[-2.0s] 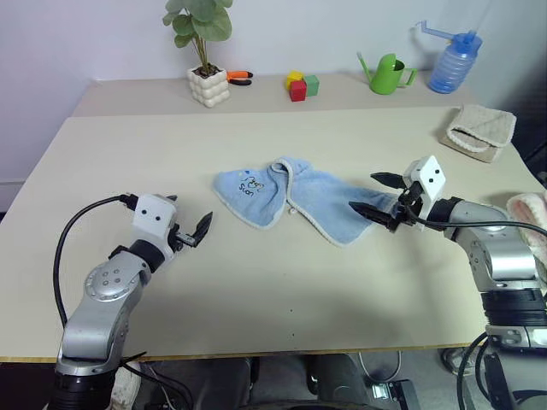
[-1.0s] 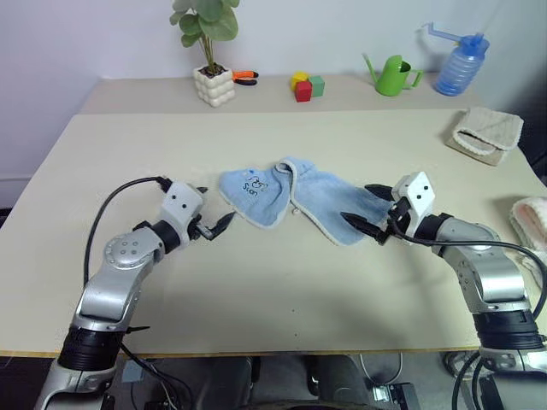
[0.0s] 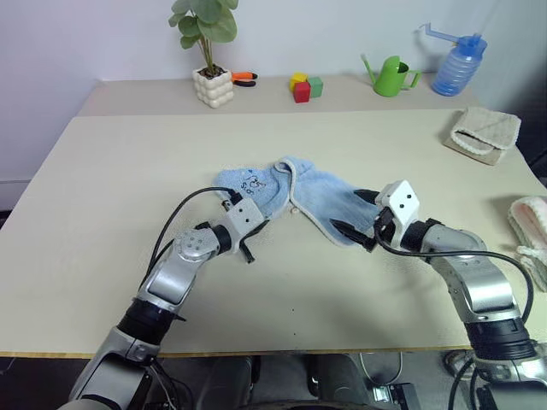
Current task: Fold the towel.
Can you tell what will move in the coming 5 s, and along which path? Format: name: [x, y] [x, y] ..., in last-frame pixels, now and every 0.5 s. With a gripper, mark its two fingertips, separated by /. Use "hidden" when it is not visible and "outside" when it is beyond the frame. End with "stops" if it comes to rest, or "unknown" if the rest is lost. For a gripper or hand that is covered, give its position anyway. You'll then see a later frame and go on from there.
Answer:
blue towel: [309, 198] [316, 196] [319, 194] [322, 190] [303, 125] [273, 139] [272, 212] [270, 205] stops
left gripper: [264, 217]/[269, 220] [244, 184]/[248, 187] [244, 185]/[247, 188] [244, 188]/[248, 191] [171, 65]/[174, 69] [149, 131]/[154, 135] [142, 225]/[146, 229] [156, 187]/[160, 190] [162, 183]/[168, 187] [133, 177]/[159, 189] [189, 165]/[217, 185]
right gripper: [330, 220]/[353, 191] [320, 245]/[341, 214] [342, 241]/[351, 231] [366, 229]/[370, 225] [418, 84]/[421, 79] [390, 141]/[393, 136] [394, 224]/[398, 216] [371, 186]/[375, 179] [358, 187]/[363, 178] [372, 173]/[394, 148] [376, 197]/[405, 190]

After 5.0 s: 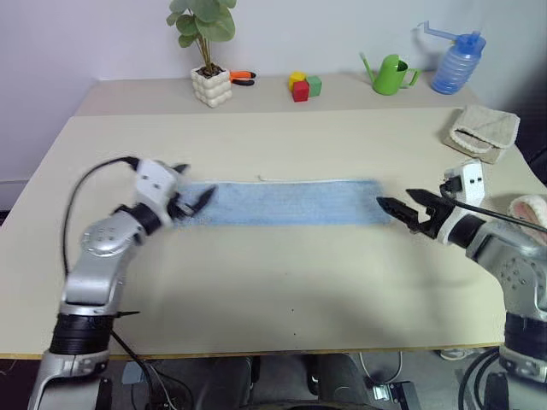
blue towel: [271, 203] [271, 203] [277, 203] [282, 204] [287, 204] [287, 204] [287, 204] [287, 204] [287, 204] [279, 203] [250, 205]
left gripper: [189, 165]/[217, 185] [265, 197]/[285, 226] [264, 196]/[284, 224] [262, 194]/[283, 221] [260, 192]/[282, 218] [240, 184]/[264, 204] [212, 191]/[239, 204] [207, 227]/[232, 233] [228, 213]/[230, 219] [210, 207]/[213, 210] [184, 202]/[187, 206]
right gripper: [376, 197]/[405, 190] [358, 215]/[358, 209] [350, 206]/[351, 201] [338, 207]/[340, 203] [327, 208]/[330, 204] [331, 187]/[335, 182] [332, 182]/[337, 178] [313, 199]/[323, 187] [288, 219]/[301, 186] [286, 228]/[300, 195] [288, 229]/[303, 195]

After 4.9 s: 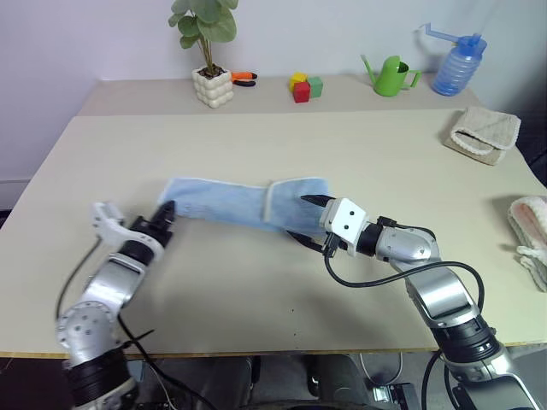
blue towel: [248, 204] [257, 206] [264, 208] [264, 207] [263, 207] [261, 208] [260, 208] [299, 192] [400, 152] [444, 208] [446, 211]
left gripper: [172, 201]/[174, 205] [234, 206]/[237, 209] [283, 210]/[287, 213] [260, 196]/[267, 199] [238, 181]/[246, 186] [225, 189]/[233, 193] [216, 203]/[223, 208] [221, 210]/[229, 216] [232, 206]/[239, 211] [261, 205]/[268, 211] [259, 203]/[265, 209]
right gripper: [285, 231]/[300, 196] [298, 220]/[315, 189] [310, 213]/[329, 184] [298, 194]/[309, 178] [286, 176]/[290, 171] [285, 197]/[299, 185] [283, 208]/[305, 198] [313, 196]/[327, 196] [407, 155]/[409, 149] [459, 226]/[464, 220] [515, 198]/[523, 190]

